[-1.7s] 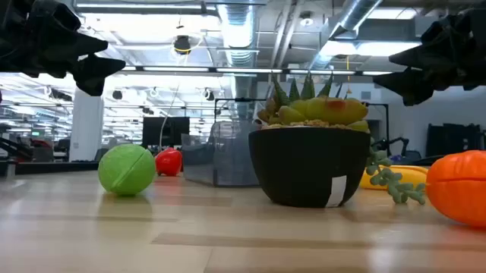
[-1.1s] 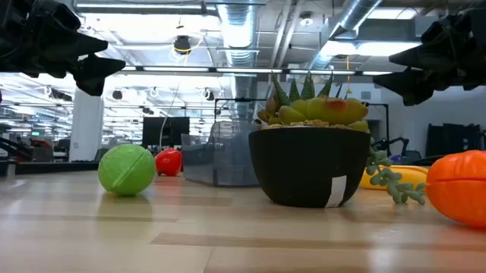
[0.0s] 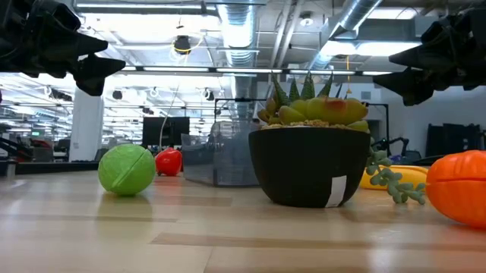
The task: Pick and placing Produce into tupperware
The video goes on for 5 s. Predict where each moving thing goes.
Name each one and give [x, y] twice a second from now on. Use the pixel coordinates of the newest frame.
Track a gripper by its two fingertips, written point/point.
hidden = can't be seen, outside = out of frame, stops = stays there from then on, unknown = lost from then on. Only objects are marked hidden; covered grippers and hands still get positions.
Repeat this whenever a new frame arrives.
robot's left gripper: [124, 66]/[107, 49] [124, 66]/[107, 49] [124, 66]/[107, 49] [124, 66]/[107, 49] [124, 66]/[107, 49] [124, 66]/[107, 49] [130, 49]/[120, 27] [130, 41]/[122, 17] [131, 48]/[125, 23] [131, 75]/[129, 51] [127, 74]/[123, 53]
robot's right gripper: [391, 60]/[374, 81] [391, 60]/[374, 81] [391, 60]/[374, 81] [391, 60]/[374, 81] [391, 60]/[374, 81] [391, 60]/[374, 81] [391, 10]/[375, 49] [381, 30]/[372, 66] [380, 32]/[371, 68] [377, 42]/[371, 78] [381, 32]/[372, 68]

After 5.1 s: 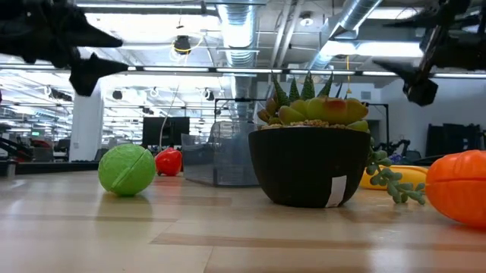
robot's left gripper: [128, 67]/[122, 47] [145, 61]/[149, 59] [134, 85]/[135, 85] [140, 130]/[141, 127] [154, 125]/[153, 127] [166, 144]/[166, 145] [172, 156]/[171, 155] [173, 160]/[173, 158] [172, 161]/[172, 159] [170, 162]/[172, 160] [168, 162]/[169, 161]
robot's right gripper: [383, 23]/[372, 60] [353, 10]/[350, 39] [372, 25]/[374, 43] [377, 18]/[378, 40] [383, 24]/[383, 46] stops

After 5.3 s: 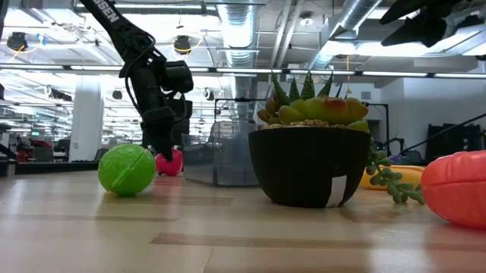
red toy bell pepper: [169, 162] [168, 154] [167, 142] [166, 113] [162, 110] [181, 106] [200, 102] [215, 103] [225, 109] [232, 127] [233, 130]
robot's left gripper: [168, 162]/[170, 161] [167, 162]/[168, 160] [168, 140]/[170, 137] [165, 114]/[167, 108] [162, 112]/[162, 104] [173, 101]/[171, 89] [196, 92]/[194, 79] [218, 112]/[219, 102] [223, 110]/[226, 103] [232, 129]/[237, 123] [228, 131]/[236, 126]
robot's right gripper: [382, 24]/[384, 47] [382, 24]/[384, 47] [382, 24]/[384, 47] [382, 25]/[384, 47] [382, 24]/[384, 47] [382, 25]/[384, 47] [381, 26]/[383, 48] [382, 24]/[383, 47] [381, 23]/[382, 46] [375, 25]/[376, 48] [371, 26]/[373, 48]

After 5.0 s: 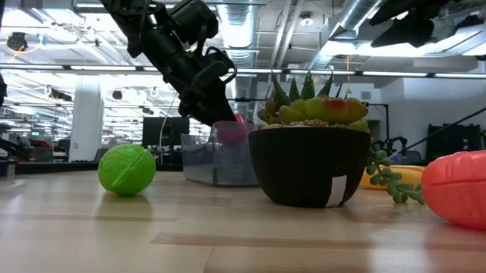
red toy bell pepper: [233, 130] [237, 135] [236, 142] [235, 146] [234, 158] [234, 163] stops
robot's left gripper: [228, 131]/[236, 126] [232, 139]/[240, 136] [232, 146]/[239, 143] [230, 147]/[239, 143] [233, 146]/[242, 141] [236, 141]/[244, 132] [223, 103]/[228, 91] [205, 69]/[210, 58] [179, 62]/[186, 50] [169, 69]/[177, 57] [163, 72]/[171, 62]
robot's right gripper: [371, 26]/[373, 48] [369, 26]/[370, 49] [371, 22]/[371, 46] [371, 22]/[371, 46] [371, 23]/[371, 47] [379, 39]/[381, 59] [384, 49]/[386, 65] [370, 93]/[380, 104] [337, 103]/[350, 117] [305, 112]/[318, 124] [288, 128]/[303, 138]

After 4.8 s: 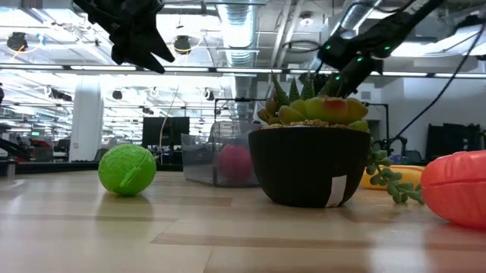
robot's right gripper: [295, 122]/[309, 133] [280, 133]/[294, 141] [271, 139]/[286, 145] [275, 141]/[292, 146] [269, 139]/[287, 147] [272, 133]/[289, 141] [272, 142]/[286, 150] [263, 133]/[277, 141] [266, 132]/[286, 140] [267, 141]/[287, 149] [268, 142]/[288, 148]

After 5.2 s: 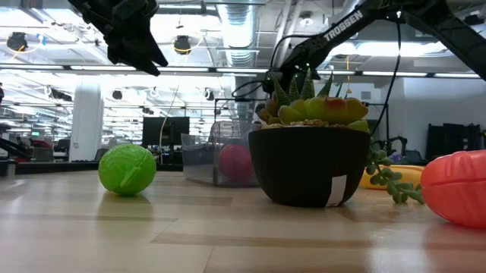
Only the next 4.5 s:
robot's right gripper: [271, 147]/[291, 153] [270, 149]/[290, 154] [272, 166]/[294, 171] [266, 156]/[287, 163] [265, 157]/[286, 163] [265, 157]/[286, 163] [264, 156]/[284, 163] [266, 157]/[287, 163] [273, 160]/[294, 165] [276, 164]/[296, 168]

